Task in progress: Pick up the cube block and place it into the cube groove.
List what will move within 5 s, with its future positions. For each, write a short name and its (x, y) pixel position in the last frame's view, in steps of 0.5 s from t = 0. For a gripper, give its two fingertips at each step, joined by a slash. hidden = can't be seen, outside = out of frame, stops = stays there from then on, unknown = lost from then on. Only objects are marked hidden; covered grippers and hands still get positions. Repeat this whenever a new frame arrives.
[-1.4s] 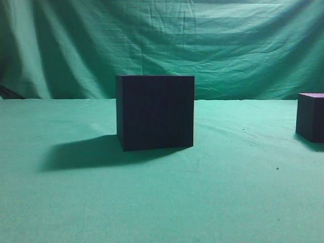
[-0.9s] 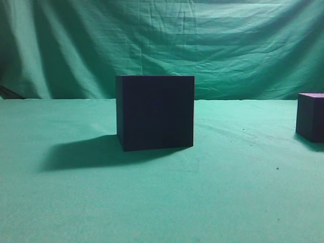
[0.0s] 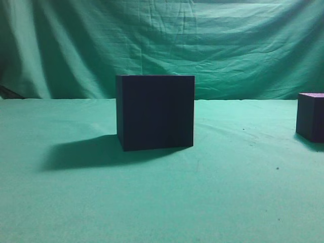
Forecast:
small purple cube: (321, 117) (321, 117) (321, 117) (321, 117) (319, 117) (290, 85) (212, 34) (154, 33) (159, 54) (163, 74) hidden
large dark box with cube groove: (155, 112) (155, 112) (155, 112) (155, 112) (155, 112) (155, 112) (155, 112) (156, 112) (159, 112) (161, 113) (161, 113)
robot gripper: outside outside outside outside (298, 101)/(323, 98) (273, 74)/(304, 71) (188, 20)/(237, 21) (129, 14)/(182, 19) (133, 38)/(184, 39) (138, 62)/(185, 59) outside

